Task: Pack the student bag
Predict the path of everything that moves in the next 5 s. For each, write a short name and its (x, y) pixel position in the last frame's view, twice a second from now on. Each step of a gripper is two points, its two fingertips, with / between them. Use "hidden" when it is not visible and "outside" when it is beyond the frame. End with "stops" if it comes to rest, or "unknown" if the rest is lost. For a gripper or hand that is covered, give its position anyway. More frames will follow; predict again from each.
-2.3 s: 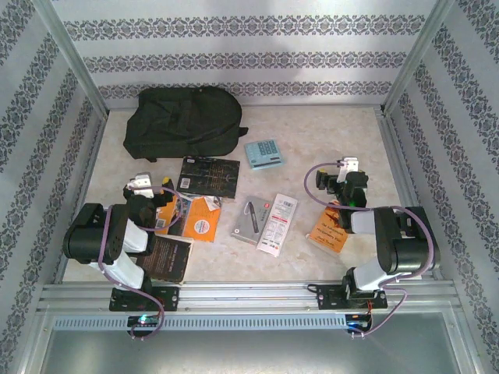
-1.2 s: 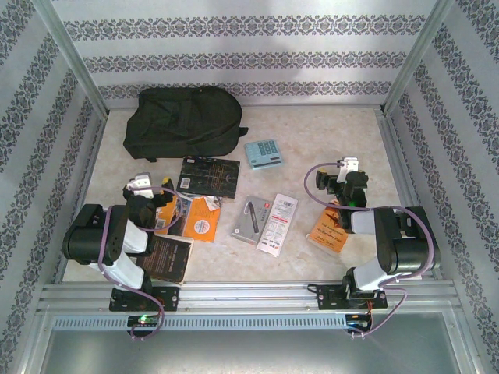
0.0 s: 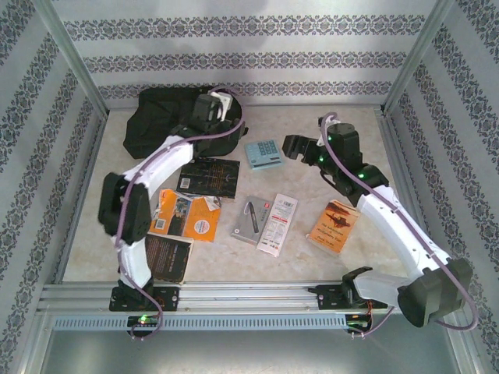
black backpack: (184, 123) (186, 120) (189, 115) (199, 105) (192, 101) (179, 98) (164, 92) (156, 93) (187, 132) (215, 170) (219, 192)
robot's left gripper: (212, 117)/(238, 124) (233, 117)/(249, 124) (236, 122)/(237, 122) (226, 75)/(227, 75) (208, 62)/(209, 62) (179, 52)/(180, 52) (157, 44)/(158, 45) (134, 34)/(135, 34) (196, 74)/(197, 75) (234, 199)/(234, 200) (228, 248)/(226, 257)
robot's right gripper: (288, 141)/(313, 146) (288, 157)/(309, 160) (290, 163)/(298, 163) (286, 164)/(297, 164) (290, 174)/(301, 174) (286, 179)/(297, 179) (284, 180)/(295, 180) (281, 182)/(292, 182) (285, 179)/(297, 179) (299, 175)/(312, 177) (279, 176)/(291, 179)

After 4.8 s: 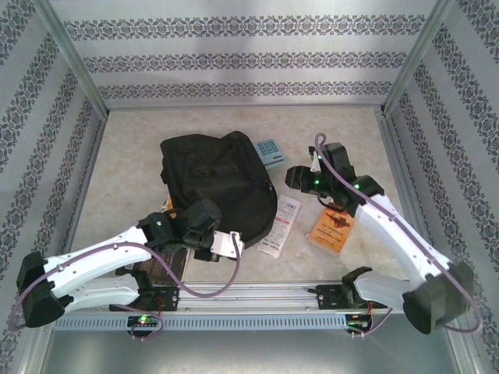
dark brown book: (154, 259) (154, 259) (154, 259) (153, 259) (150, 260) (148, 261) (146, 262) stops
robot's left gripper: (230, 245)/(230, 247) (228, 229)/(230, 251) (173, 191)/(193, 191) (159, 214)/(177, 205) (162, 175)/(181, 169) (220, 181)/(236, 181) (227, 184)/(239, 178) (231, 192)/(240, 183) (240, 191)/(247, 183) (241, 192)/(246, 185) (243, 188)/(244, 187)
robot's right gripper: (289, 177)/(301, 180) (260, 167)/(274, 170) (254, 170)/(263, 170) (257, 172)/(258, 172) (259, 171)/(259, 172) (257, 168)/(257, 169) (254, 170)/(254, 170) (255, 173)/(255, 173) stops

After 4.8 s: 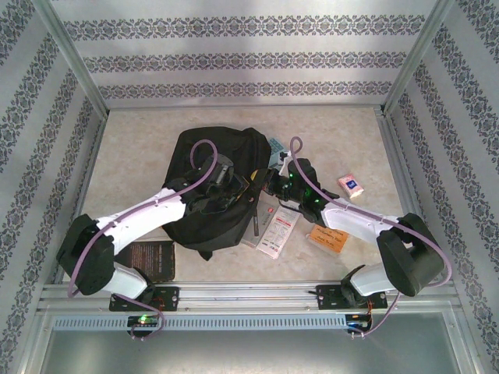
black backpack: (215, 187) (215, 187) (219, 183) (221, 179) (221, 179) (220, 179) (220, 179) (220, 179) (221, 177) (223, 171) (224, 164)
robot's left gripper: (242, 190)/(246, 186) (243, 188)/(244, 187) (238, 185)/(239, 185) (237, 190)/(238, 190) (239, 187)/(239, 186) (242, 190)/(247, 184) (245, 190)/(250, 184) (249, 184)/(250, 184) (245, 194)/(245, 194) (240, 199)/(240, 198) (229, 198)/(229, 198)
robot's right gripper: (252, 176)/(253, 176) (253, 176)/(254, 176) (258, 173)/(258, 173) (258, 169)/(259, 170) (258, 170)/(259, 170) (259, 170)/(259, 171) (259, 170)/(259, 171) (260, 172)/(260, 172) (262, 172)/(262, 172) (266, 164)/(267, 165) (265, 151)/(266, 152)

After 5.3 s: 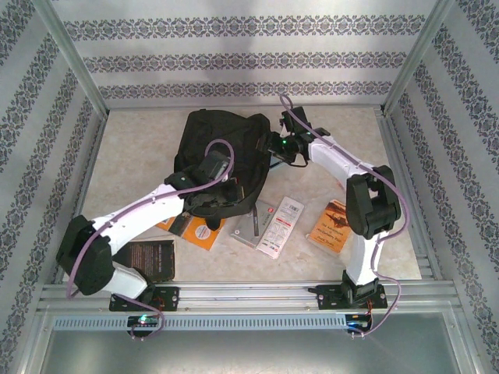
black backpack: (222, 163) (225, 163) (225, 163) (227, 162) (229, 160) (231, 159) (233, 159) stops
robot's left gripper: (240, 195)/(240, 195) (253, 186)/(253, 186) (253, 187)/(253, 186) (240, 189)/(241, 188) (218, 191)/(218, 190) (211, 187)/(211, 187) (244, 179)/(245, 178) (255, 181)/(256, 181) (252, 185)/(252, 185) (235, 187)/(236, 187) (218, 178)/(218, 178)
robot's right gripper: (261, 148)/(275, 155) (274, 163)/(287, 171) (256, 180)/(263, 185) (262, 184)/(262, 184) (269, 184)/(269, 184) (270, 169)/(275, 171) (283, 159)/(298, 168) (272, 180)/(282, 191) (270, 192)/(271, 194) (275, 192)/(275, 192) (276, 191)/(276, 191)

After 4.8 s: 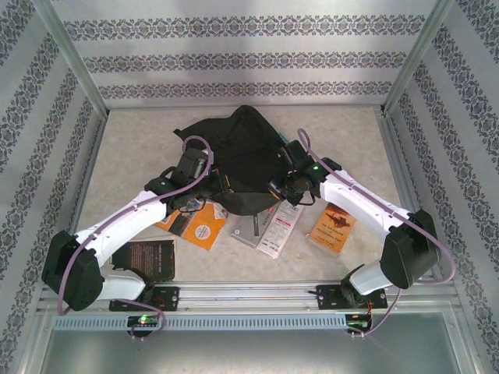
black backpack: (236, 159) (236, 157) (236, 155) (228, 157) (217, 160) (205, 162) (201, 167) stops
robot's left gripper: (225, 182)/(226, 182) (212, 176)/(213, 176) (207, 166)/(208, 166) (202, 161)/(203, 161) (191, 156)/(192, 156) (164, 152)/(167, 151) (166, 173)/(179, 170) (203, 178)/(219, 182) (220, 177)/(237, 183) (225, 175)/(225, 175) (213, 163)/(214, 163)
robot's right gripper: (275, 192)/(275, 192) (276, 190)/(276, 190) (275, 187)/(275, 187) (272, 185)/(272, 185) (269, 181)/(269, 181) (248, 158)/(248, 158) (253, 184)/(253, 184) (252, 180)/(252, 180) (247, 176)/(247, 176) (251, 178)/(251, 178) (256, 169)/(264, 172)

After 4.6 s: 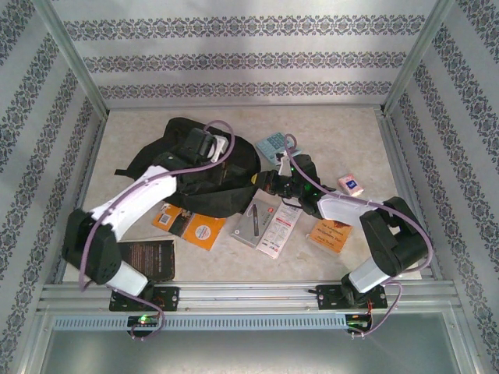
robot's left gripper: (221, 170)/(222, 170) (213, 165)/(213, 165) (208, 159)/(211, 159) (206, 147)/(224, 149) (216, 146)/(233, 149) (209, 132)/(228, 134) (218, 143)/(230, 143) (222, 150)/(222, 150) (211, 152)/(212, 152) (207, 156)/(217, 154) (207, 157)/(219, 155)
robot's right gripper: (253, 179)/(253, 179) (262, 162)/(266, 163) (241, 166)/(241, 166) (226, 156)/(226, 156) (226, 156)/(226, 156) (220, 148)/(220, 148) (223, 153)/(223, 153) (224, 155)/(224, 155) (233, 161)/(233, 161) (219, 164)/(219, 164) (217, 166)/(217, 166)

